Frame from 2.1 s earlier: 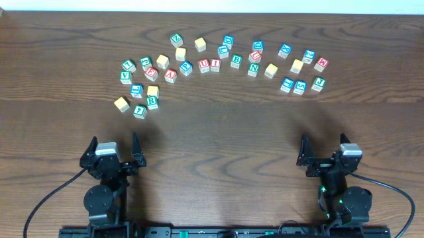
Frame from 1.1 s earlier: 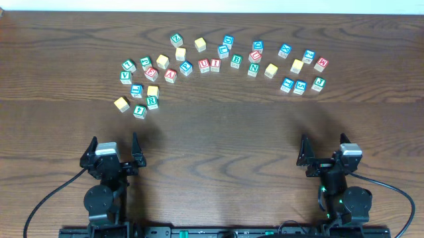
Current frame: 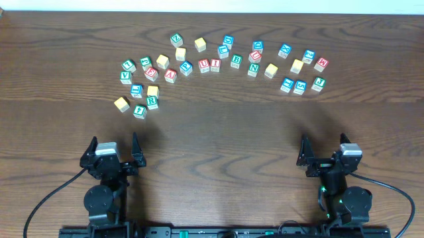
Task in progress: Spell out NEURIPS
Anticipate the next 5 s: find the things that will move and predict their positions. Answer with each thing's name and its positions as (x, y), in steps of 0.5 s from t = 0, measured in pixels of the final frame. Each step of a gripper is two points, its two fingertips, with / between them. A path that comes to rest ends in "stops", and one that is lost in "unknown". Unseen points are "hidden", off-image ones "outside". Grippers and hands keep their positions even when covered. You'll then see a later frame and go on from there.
robot's left gripper: (97, 138)/(133, 134) (97, 138)/(133, 134) (98, 138)/(133, 134) (101, 134)/(136, 131) (97, 100)/(134, 98) (96, 80)/(134, 77) (136, 69)/(172, 72) (140, 70)/(175, 74) (139, 68)/(174, 73) (117, 73)/(155, 72) (95, 80)/(133, 75)
robot's right gripper: (305, 135)/(340, 134) (305, 135)/(340, 134) (305, 135)/(340, 134) (305, 134)/(340, 134) (305, 135)/(340, 134) (305, 135)/(340, 134) (311, 133)/(347, 135) (311, 131)/(349, 131) (313, 100)/(352, 99) (300, 48)/(336, 46) (289, 47)/(322, 45)

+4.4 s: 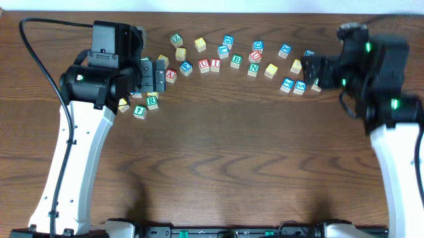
green N block: (253, 69) (253, 69) (253, 69) (253, 69) (253, 69) (253, 69) hidden hidden (249, 78) (230, 94) (209, 101)
robot's left gripper: (121, 72)/(159, 72) (95, 78)/(133, 73) stops
robot's right gripper: (301, 54)/(338, 52) (291, 45)/(324, 43) (279, 31)/(310, 31) (247, 44)/(268, 48) (243, 62)/(258, 67) (246, 63)/(260, 68) (246, 67)/(259, 70) (249, 69)/(257, 70) (248, 76)/(254, 77) (230, 98)/(236, 97) (201, 103)/(210, 102)

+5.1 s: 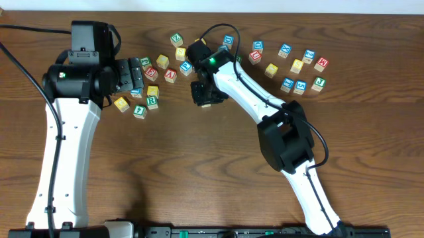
robot's right gripper: (200, 102)/(209, 101) (202, 106)/(210, 106) (198, 101)/(208, 101) (198, 98)/(205, 98) (197, 97)/(206, 97) (199, 98)/(206, 99) (198, 98)/(207, 99) (199, 101)/(209, 101) (195, 88)/(206, 88) (219, 62)/(231, 62) (229, 51)/(243, 52)

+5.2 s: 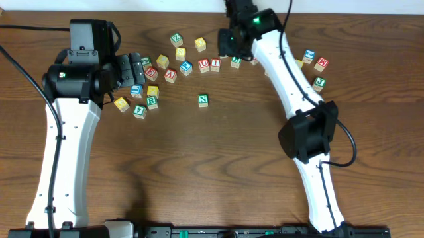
robot's left gripper: (99, 73)/(136, 66) (87, 71)/(122, 58) (103, 68)/(137, 61) (133, 67)/(160, 69) (142, 68)/(165, 70) (147, 68)/(162, 70) (144, 68)/(159, 70) (144, 74)/(157, 75) (146, 74)/(155, 74) (142, 63)/(152, 63) (145, 74)/(154, 74)
robot's right gripper: (219, 49)/(233, 49) (194, 50)/(209, 49) (188, 53)/(203, 52) (241, 57)/(255, 59) (243, 62)/(260, 62) (241, 62)/(260, 62) (240, 62)/(261, 62) (241, 63)/(261, 63) (240, 63)/(262, 63) (240, 62)/(263, 61) (242, 61)/(266, 61)

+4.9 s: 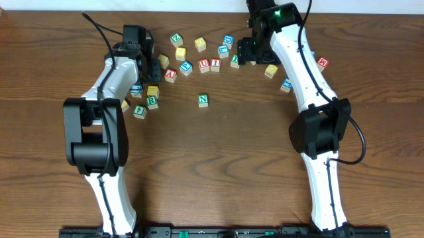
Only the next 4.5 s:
robot's left gripper: (145, 74)/(155, 74) (144, 73)/(153, 73) (145, 63)/(152, 63) (144, 61)/(154, 60) (143, 62)/(157, 61) (149, 67)/(163, 67) (152, 67)/(161, 67) (150, 71)/(158, 70) (154, 84)/(163, 83) (180, 96)/(190, 97)
robot's right gripper: (242, 61)/(265, 61) (242, 61)/(266, 61) (241, 61)/(266, 61) (241, 61)/(266, 61) (241, 62)/(266, 62) (241, 62)/(266, 62) (241, 62)/(266, 62) (241, 62)/(266, 62) (241, 61)/(267, 61) (260, 60)/(287, 63)

